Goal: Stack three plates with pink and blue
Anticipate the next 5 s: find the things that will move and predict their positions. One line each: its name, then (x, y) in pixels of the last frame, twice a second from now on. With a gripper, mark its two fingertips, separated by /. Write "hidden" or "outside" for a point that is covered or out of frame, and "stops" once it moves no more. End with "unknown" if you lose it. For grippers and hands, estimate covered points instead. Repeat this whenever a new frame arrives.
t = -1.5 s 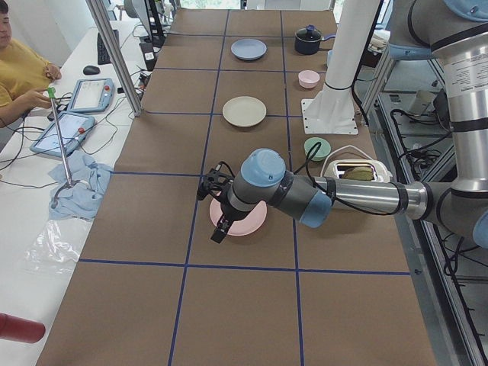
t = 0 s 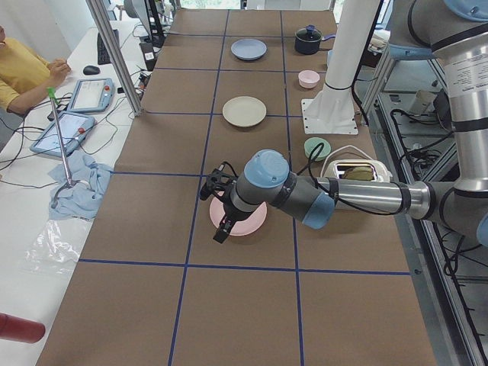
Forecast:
pink plate: (238, 211) (238, 211) (238, 211) (238, 211) (238, 211) (238, 211) (238, 211) (238, 211) (240, 208) (243, 205) (244, 186)
robot's left gripper: (217, 237)/(230, 213) (220, 239)/(232, 215) (227, 235)/(237, 211) (226, 236)/(235, 213) (228, 233)/(235, 211) (232, 236)/(237, 214) (237, 239)/(241, 217) (240, 238)/(243, 218) (242, 239)/(244, 225) (243, 233)/(243, 231) (238, 216)/(238, 215)

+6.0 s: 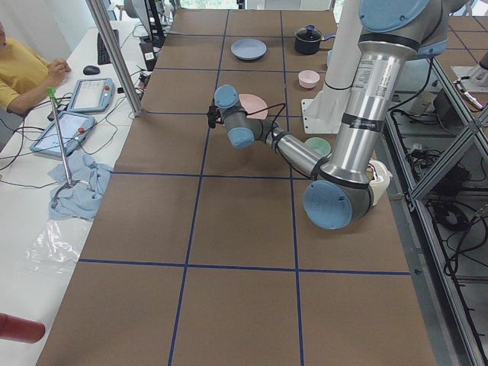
robot's left gripper: (241, 131)/(241, 130) (242, 119)/(241, 118) (242, 119)/(242, 118) (244, 119)/(244, 118) (245, 121)/(245, 118) (243, 122)/(243, 111) (235, 128)/(236, 116) (229, 135)/(231, 123) stops
robot's right gripper: (241, 7)/(239, 2) (239, 7)/(238, 2) (240, 7)/(239, 3) (240, 8)/(239, 3) (240, 8)/(239, 3) (241, 10)/(240, 6) (241, 24)/(243, 19) (247, 33)/(249, 28) (250, 38)/(251, 33) (251, 40)/(253, 35) (252, 41)/(253, 37)

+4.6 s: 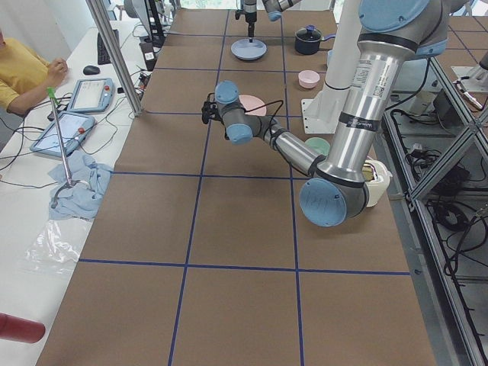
blue plate: (249, 49) (249, 49) (244, 53) (240, 57) (235, 62) (239, 81) (243, 93) (247, 99) (247, 103) (245, 105) (244, 108)
robot's left gripper: (230, 137)/(231, 125) (229, 137)/(231, 125) (230, 138)/(231, 126) (230, 139)/(232, 126) (230, 147)/(233, 134) (228, 158)/(231, 145) stops
robot's right gripper: (251, 40)/(253, 35) (251, 41)/(252, 38) (250, 40)/(250, 40) (246, 38)/(246, 37) (240, 49)/(240, 49) (246, 72)/(246, 72) (253, 86)/(254, 85) (254, 87)/(254, 87) (252, 87)/(253, 87) (251, 88)/(251, 88) (247, 87)/(251, 83)

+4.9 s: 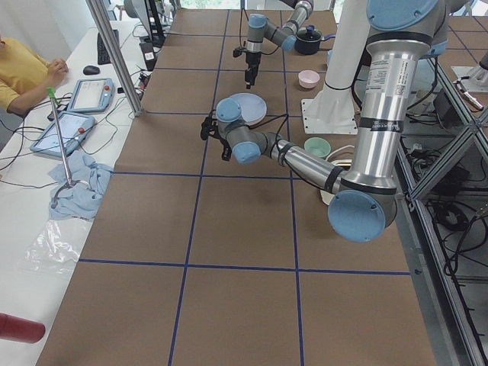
robot's left gripper: (228, 157)/(232, 144) (226, 163)/(231, 150) (214, 189)/(222, 175) (197, 230)/(209, 214) (192, 251)/(208, 228) (192, 254)/(207, 230) (192, 254)/(205, 229) (192, 254)/(205, 228) (192, 253)/(205, 228) (192, 252)/(205, 227) (188, 250)/(201, 225)
robot's right gripper: (248, 88)/(251, 85) (239, 72)/(245, 68) (240, 44)/(242, 39) (242, 18)/(242, 12) (243, 8)/(242, 2) (241, 8)/(241, 2) stops

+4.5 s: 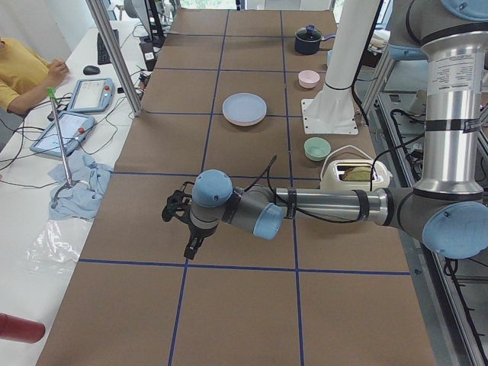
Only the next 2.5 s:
robot's left gripper: (192, 252)/(205, 227) (189, 250)/(201, 225) (188, 249)/(201, 224) (187, 246)/(200, 222) (188, 246)/(201, 222) (189, 237)/(203, 213)

